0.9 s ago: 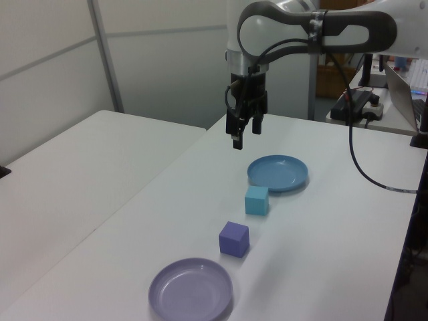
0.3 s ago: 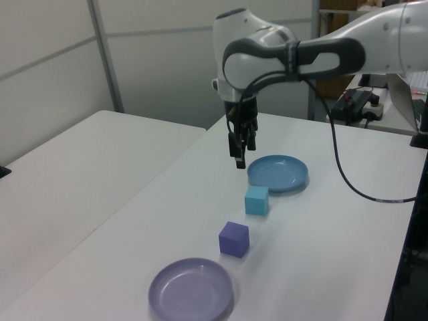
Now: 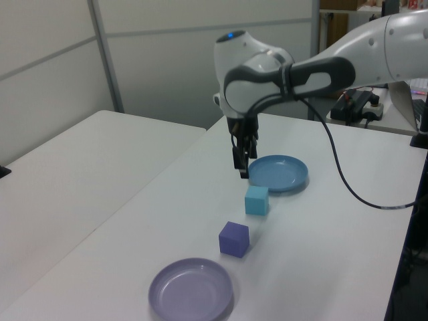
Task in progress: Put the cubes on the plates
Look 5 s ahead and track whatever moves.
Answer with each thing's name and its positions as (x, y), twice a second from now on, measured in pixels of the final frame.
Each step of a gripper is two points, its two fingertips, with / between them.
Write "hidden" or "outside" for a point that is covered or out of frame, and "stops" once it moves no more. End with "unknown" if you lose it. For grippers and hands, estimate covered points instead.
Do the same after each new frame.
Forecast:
light blue cube: (257, 201) (257, 201) (257, 201) (254, 187) (261, 170) (273, 163) (273, 168) stops
purple cube: (234, 239) (234, 239) (234, 239) (234, 239) (234, 239) (234, 239) (234, 239) (234, 239) (234, 239) (234, 239) (222, 226)
gripper: (253, 159)/(246, 178) (271, 168)/(262, 186) (266, 185)/(258, 203) (262, 192)/(256, 204) (270, 152)/(261, 161) (281, 162)/(271, 170) (274, 148)/(258, 160) (237, 180)/(222, 195) (240, 220)/(228, 240) (246, 230)/(235, 251) (237, 226)/(229, 240)

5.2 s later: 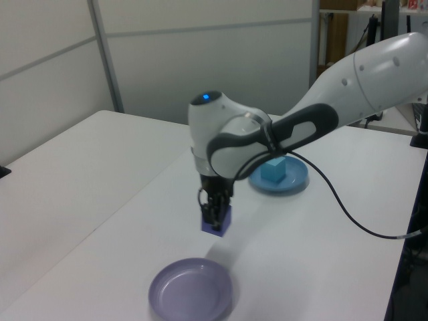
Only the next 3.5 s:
purple cube: (216, 219) (184, 245) (177, 281) stops
gripper: (225, 215)/(217, 229) (195, 239)/(186, 256) (198, 247)/(185, 274) (229, 175)/(212, 199) (276, 129)/(256, 146) (281, 124)/(261, 139) (270, 124)/(250, 138) (266, 123)/(245, 137)

